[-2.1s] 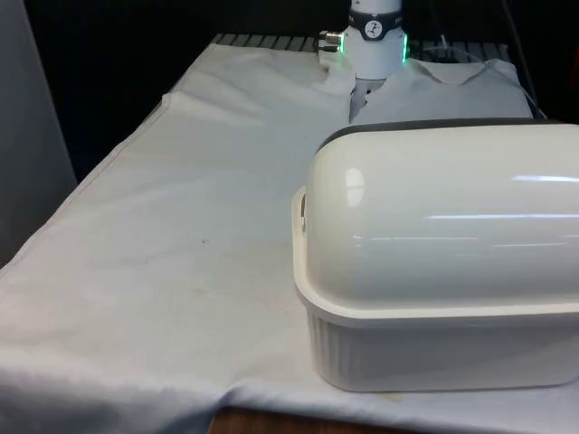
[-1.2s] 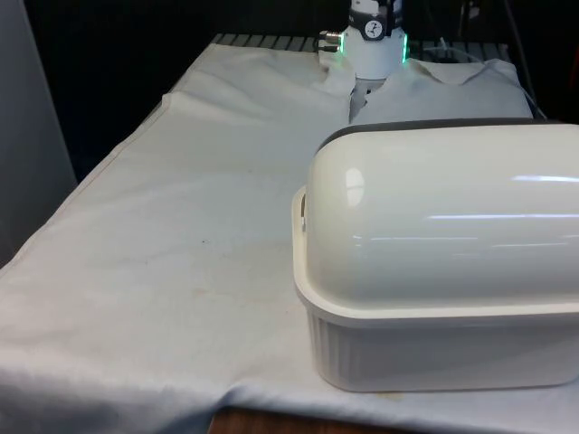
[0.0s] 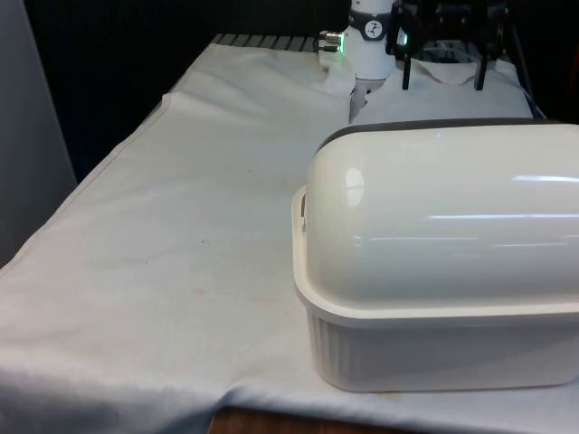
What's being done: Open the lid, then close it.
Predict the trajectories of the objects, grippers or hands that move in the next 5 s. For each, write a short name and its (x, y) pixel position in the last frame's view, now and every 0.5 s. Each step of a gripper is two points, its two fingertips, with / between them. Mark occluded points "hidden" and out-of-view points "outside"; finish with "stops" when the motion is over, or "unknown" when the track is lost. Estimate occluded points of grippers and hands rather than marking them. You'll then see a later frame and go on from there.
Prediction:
black robot gripper: (405, 88)/(479, 89) (383, 117)/(454, 118) (383, 142)/(448, 141) (393, 148)/(440, 148) (403, 154)/(432, 154) (412, 160)/(425, 160) (412, 163)/(425, 163) (419, 165)/(432, 165) (427, 169)/(438, 169) (428, 169)/(438, 169) (432, 155)/(439, 155)

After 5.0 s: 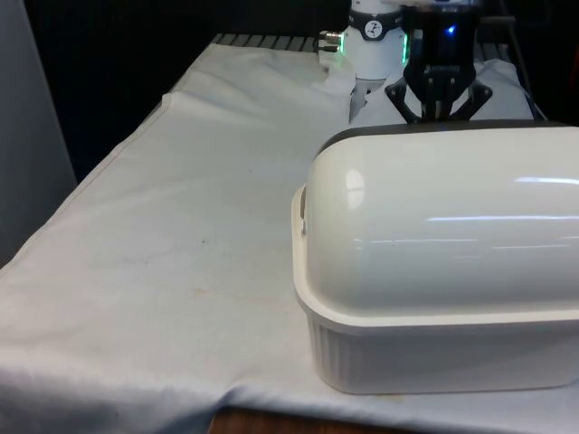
gray translucent lid with copper handle: (439, 156) (443, 156) (450, 161) (455, 169) (461, 184) (468, 203) stops
black robot gripper: (432, 155)/(439, 155) (435, 130)/(442, 130) (439, 120)/(446, 120) (441, 112)/(448, 112) (445, 106)/(452, 106) (451, 107)/(459, 107) (457, 68)/(465, 68) (460, 31)/(469, 31) outside outside outside

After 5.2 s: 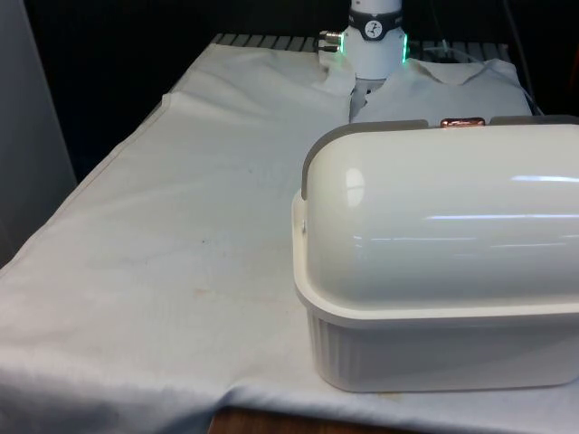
black robot gripper: outside outside (441, 36)/(549, 30) (446, 55)/(540, 50) (456, 86)/(524, 83) (466, 117)/(508, 117) (474, 131)/(492, 131) (479, 131)/(487, 131) (479, 127)/(487, 127) (474, 129)/(483, 129) (471, 126)/(479, 126)

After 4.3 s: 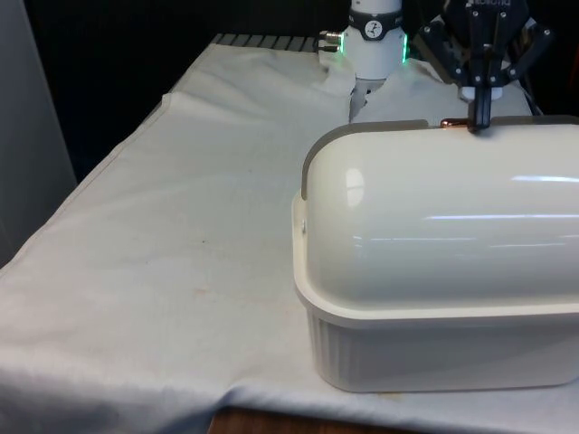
gray translucent lid with copper handle: (468, 203) (467, 201) (467, 200) (461, 184) (455, 169) (448, 160) (442, 158) (437, 159) stops
black robot gripper: (476, 130)/(484, 130) (472, 127)/(480, 127) (469, 124)/(477, 124) (462, 125)/(470, 125) (455, 122)/(462, 122) (448, 118)/(455, 118) (443, 115)/(450, 115) (438, 113)/(445, 113) (427, 111)/(434, 111) (416, 115)/(423, 115) (408, 120)/(425, 120)

